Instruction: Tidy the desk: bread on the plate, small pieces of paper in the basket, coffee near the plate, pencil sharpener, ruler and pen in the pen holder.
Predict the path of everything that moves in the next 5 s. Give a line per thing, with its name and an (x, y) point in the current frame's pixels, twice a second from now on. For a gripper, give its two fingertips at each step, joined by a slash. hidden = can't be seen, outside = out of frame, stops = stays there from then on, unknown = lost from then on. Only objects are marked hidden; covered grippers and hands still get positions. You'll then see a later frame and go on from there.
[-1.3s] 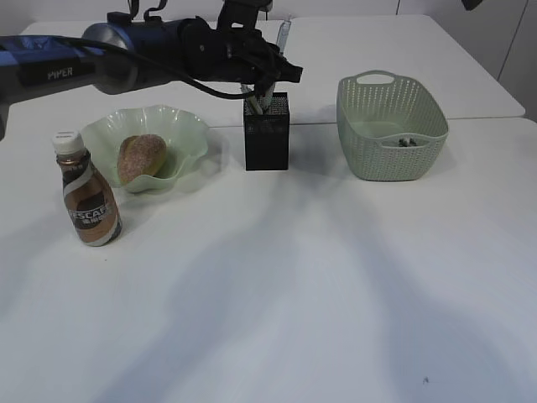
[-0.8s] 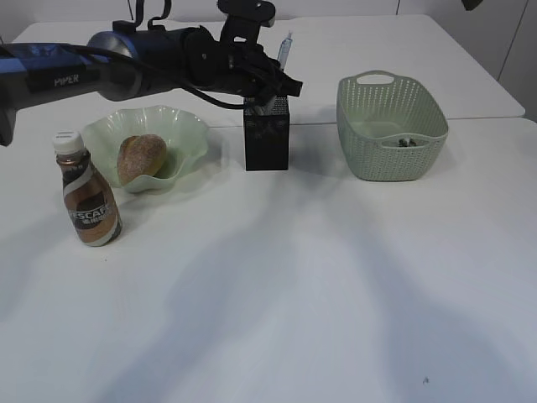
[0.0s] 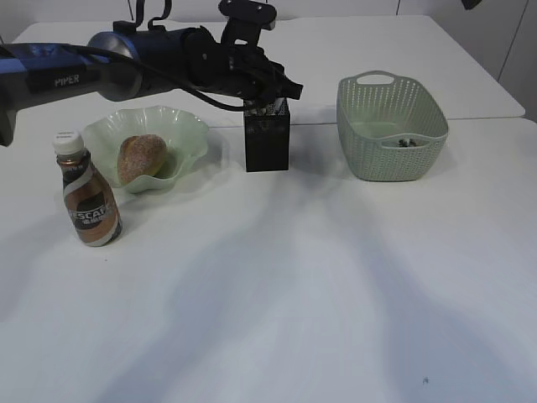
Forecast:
robot's left gripper: (286, 80)/(297, 83) (284, 88)/(298, 92) (260, 54)/(275, 58) outside/(245, 7) outside outside outside outside stops
robot's right gripper: outside outside (464, 0)/outside outside outside outside outside outside stops

